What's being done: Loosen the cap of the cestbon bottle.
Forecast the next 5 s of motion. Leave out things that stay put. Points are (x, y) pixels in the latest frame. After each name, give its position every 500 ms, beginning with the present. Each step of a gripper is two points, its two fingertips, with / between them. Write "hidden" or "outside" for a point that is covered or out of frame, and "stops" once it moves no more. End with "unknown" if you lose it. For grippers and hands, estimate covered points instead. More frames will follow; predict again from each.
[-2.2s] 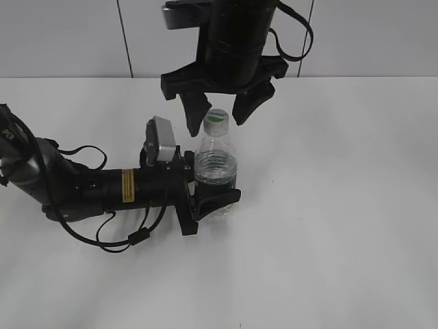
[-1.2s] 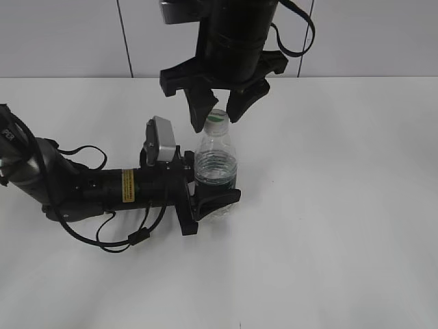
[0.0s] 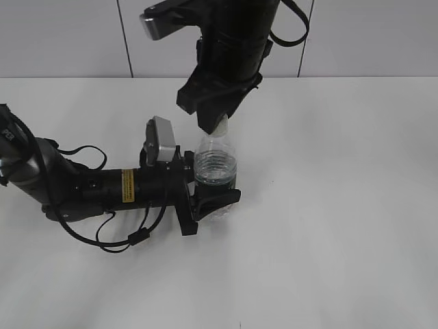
robot's right gripper: (209, 127)/(221, 115) (212, 128)/(218, 112) (215, 130)/(209, 113) (219, 129)/(204, 114) (223, 126)/(203, 114) (223, 124)/(202, 115) (221, 126)/(202, 114) (217, 137)/(193, 110) (203, 126)/(204, 96) (191, 62)/(222, 45) (182, 62)/(221, 54)

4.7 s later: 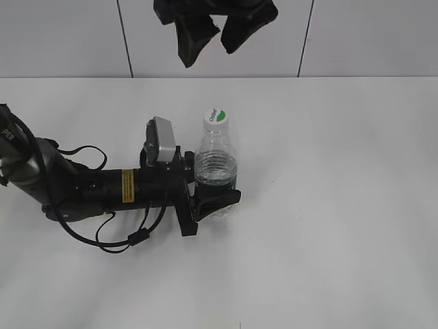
white and green bottle cap: (216, 119) (216, 119) (216, 119) (216, 119) (217, 119) (217, 119) (217, 119) (217, 119) (217, 118) (216, 116) (217, 106)
robot's right gripper: (189, 59)/(224, 47) (186, 85)/(223, 77) (197, 95)/(233, 84) (199, 110)/(233, 99) (201, 123)/(233, 110) (203, 123)/(222, 115) (206, 126)/(218, 112) (211, 127)/(214, 110) (214, 127)/(210, 109) (219, 126)/(205, 110) (225, 114)/(210, 99)

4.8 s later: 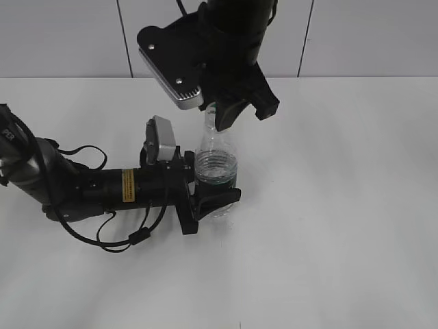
clear water bottle with green label: (216, 165) (216, 166) (216, 164) (212, 157) (209, 151) stops
white and green bottle cap: (217, 113) (218, 90) (223, 63) (314, 47) (390, 51) (360, 122) (350, 153) (346, 159) stops
robot's left gripper: (233, 174)/(240, 193) (233, 174)/(240, 194) (232, 170)/(240, 189) (225, 157)/(235, 173) (225, 156)/(235, 172) (223, 154)/(234, 170) stops
robot's right gripper: (225, 120)/(210, 105) (223, 100)/(209, 82) (218, 65)/(227, 47) (297, 30)/(315, 23) (376, 55)/(394, 52) (347, 125)/(363, 122) (338, 154)/(352, 151) (335, 160)/(352, 156) (333, 161)/(356, 156) (338, 139)/(361, 132) (340, 139)/(363, 132)

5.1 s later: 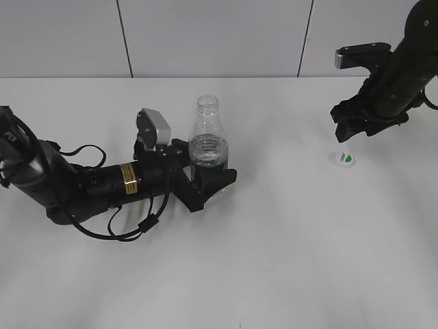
robot's left gripper: (221, 153)/(235, 171) (221, 147)/(236, 165) (222, 90)/(239, 110) (193, 4)/(219, 20) outside outside outside outside outside stops
robot's right gripper: (340, 139)/(364, 133) (341, 142)/(364, 135) (341, 142)/(365, 135) (343, 147)/(367, 140) (355, 127)/(381, 121) (369, 141)/(396, 135) (413, 130)/outside outside outside outside outside

